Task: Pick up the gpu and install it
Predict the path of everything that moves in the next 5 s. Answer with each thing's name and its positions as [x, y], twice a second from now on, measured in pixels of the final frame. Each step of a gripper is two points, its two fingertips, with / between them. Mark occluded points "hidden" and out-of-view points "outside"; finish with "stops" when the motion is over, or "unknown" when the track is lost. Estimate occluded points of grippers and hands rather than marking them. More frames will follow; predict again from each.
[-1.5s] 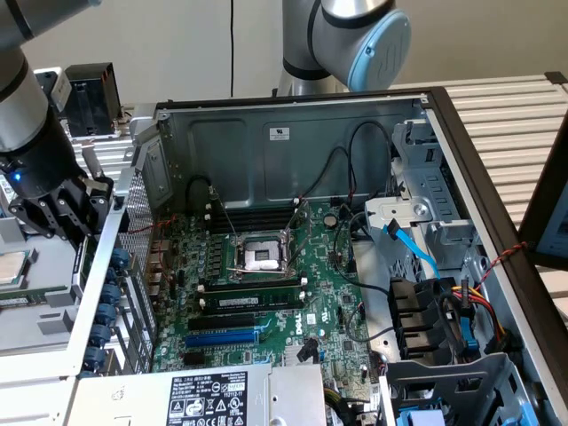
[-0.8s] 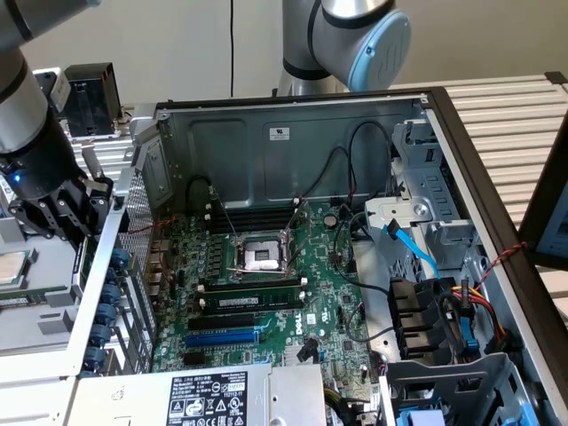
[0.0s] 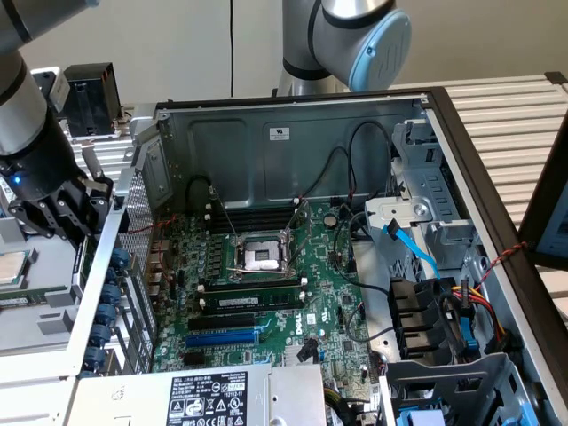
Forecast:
green graphics card: [94, 243] [94, 243] [94, 243] [94, 243] [94, 243] [93, 236] [91, 228] [89, 220] [87, 211] [86, 215] [86, 227]
gripper: [95, 280]/[74, 282] [95, 280]/[73, 282] [94, 281]/[73, 283] [92, 282]/[76, 283] [91, 282]/[76, 283] [90, 278]/[75, 280] [87, 269]/[72, 270] [83, 257]/[67, 258] [79, 247]/[63, 248] stops

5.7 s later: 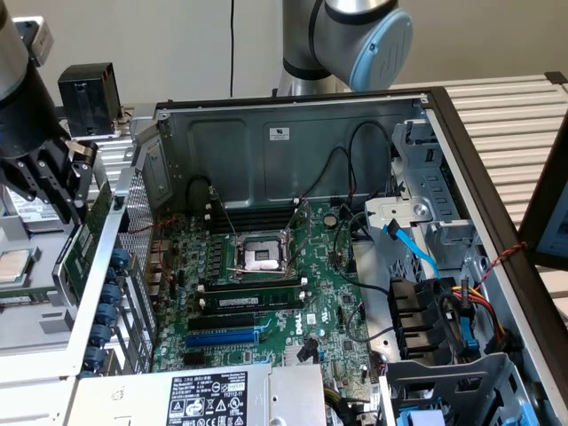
gripper: [70, 246]/[53, 247] [67, 247]/[50, 247] [65, 246]/[49, 246] [59, 245]/[52, 245] [54, 244]/[54, 244] [53, 244]/[52, 244] [62, 243]/[42, 243] [62, 252]/[32, 251] [60, 260]/[29, 260] stops

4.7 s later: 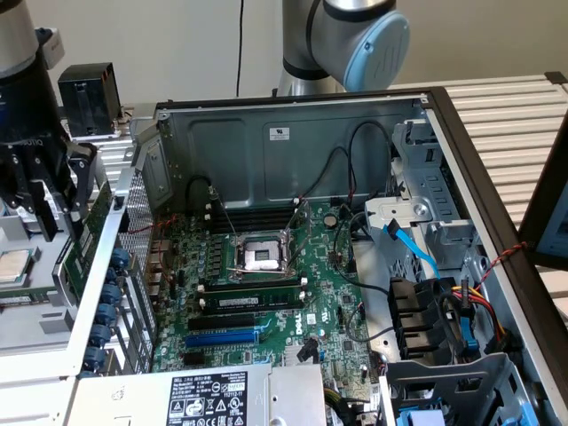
gripper: [61, 262]/[31, 262] [64, 260]/[34, 260] [65, 259]/[35, 260] [66, 259]/[36, 259] [68, 257]/[38, 258] [71, 255]/[42, 256] [74, 259]/[45, 260] [76, 259]/[47, 260] [77, 262]/[48, 262] [78, 265]/[49, 265] [79, 267]/[51, 267]

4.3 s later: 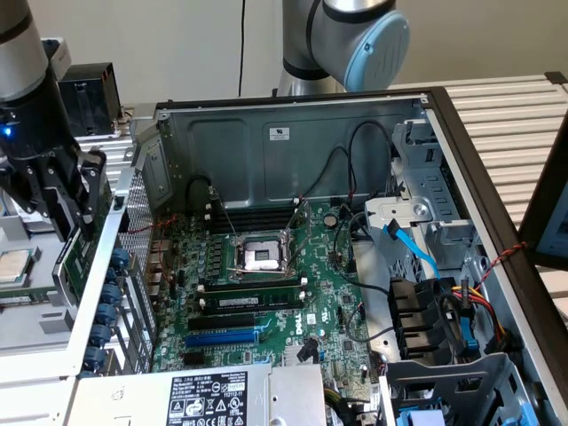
gripper: [78, 264]/[49, 264] [79, 266]/[50, 266] [80, 268]/[51, 268] [82, 269]/[53, 270] [83, 271]/[55, 272] [84, 273]/[56, 273] [84, 276]/[56, 276] stops

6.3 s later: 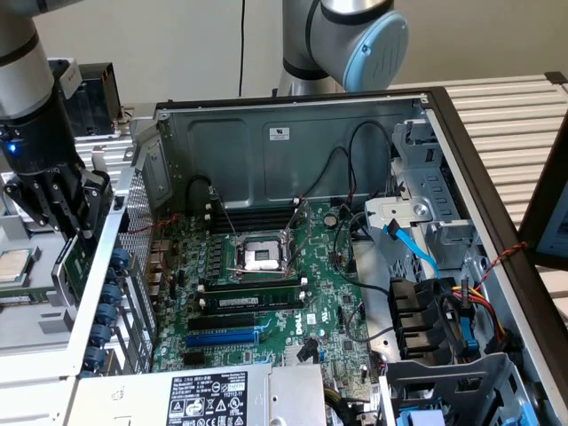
green graphics card: [84, 243] [84, 242] [84, 242] [82, 235] [79, 225] [75, 211] [69, 193] [62, 177] [55, 158] [51, 138] [48, 118]
gripper: [78, 280]/[64, 279] [78, 279]/[63, 278] [77, 278]/[63, 277] [75, 272]/[60, 272] [72, 265]/[57, 265] [65, 251]/[50, 250] [58, 233]/[42, 232] [50, 214]/[34, 214] [41, 195]/[25, 195] [33, 174]/[17, 174] [31, 152]/[14, 153]

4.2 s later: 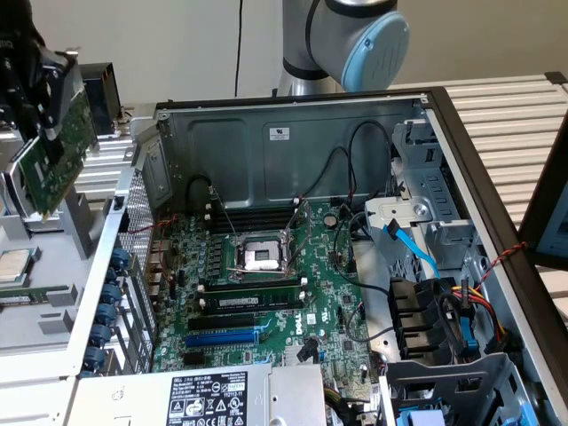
green graphics card: [52, 150] [50, 130] [49, 109] [53, 87] [64, 70] [76, 55] [89, 44] [103, 38] [117, 33] [131, 29] [147, 24]
gripper: [38, 187]/[22, 187] [32, 166]/[15, 166] [32, 143]/[15, 143] [40, 118]/[22, 119] [53, 99]/[35, 100] [69, 83]/[50, 84] [85, 68]/[66, 68] [100, 55]/[80, 55] [107, 52]/[88, 51] [128, 49]/[109, 49] [155, 47]/[135, 46]

